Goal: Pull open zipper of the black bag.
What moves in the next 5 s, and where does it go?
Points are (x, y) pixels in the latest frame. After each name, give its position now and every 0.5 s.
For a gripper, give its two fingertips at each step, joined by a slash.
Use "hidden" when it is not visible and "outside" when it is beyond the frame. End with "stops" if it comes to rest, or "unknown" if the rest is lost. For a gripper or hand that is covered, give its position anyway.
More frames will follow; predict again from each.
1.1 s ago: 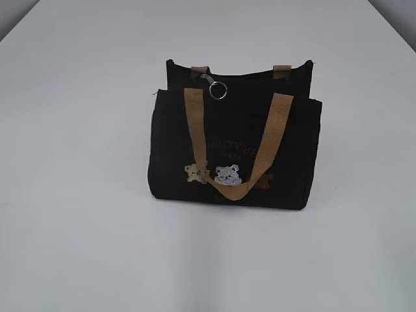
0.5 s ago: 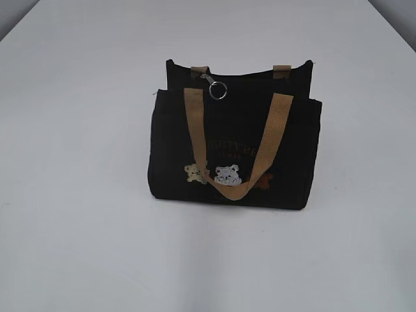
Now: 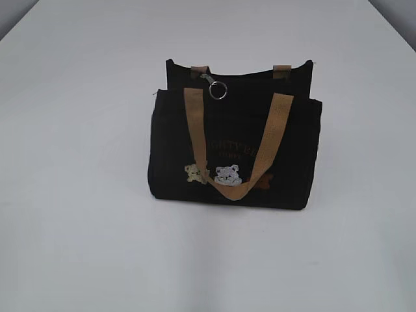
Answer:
metal zipper pull with ring: (215, 87) (215, 87) (215, 87) (215, 87) (217, 86) (218, 84) (218, 84) (220, 83) (224, 79) (313, 82) (294, 91)
robot's left gripper: outside (11, 78)/(28, 86) (124, 137)/(131, 155) (153, 118)/(160, 137) (178, 126)/(179, 129) (178, 126)/(179, 129) (178, 126)/(179, 129) (178, 126)/(179, 129) (177, 127)/(178, 130) (178, 126)/(179, 129) (153, 138)/(164, 144)
robot's right gripper: outside outside outside outside (401, 166)/(415, 155) (262, 88)/(269, 81) (222, 78)/(228, 67) (223, 87)/(228, 78) (239, 72)/(239, 72) (329, 73)/(329, 73) (307, 106)/(321, 110)

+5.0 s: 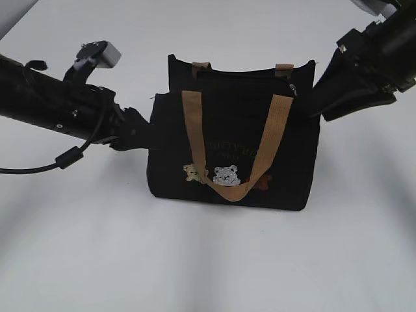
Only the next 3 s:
robot's left gripper: (153, 138)/(164, 144) (54, 171)/(71, 172) outside outside stops
robot's right gripper: (307, 106)/(321, 110) outside outside stops

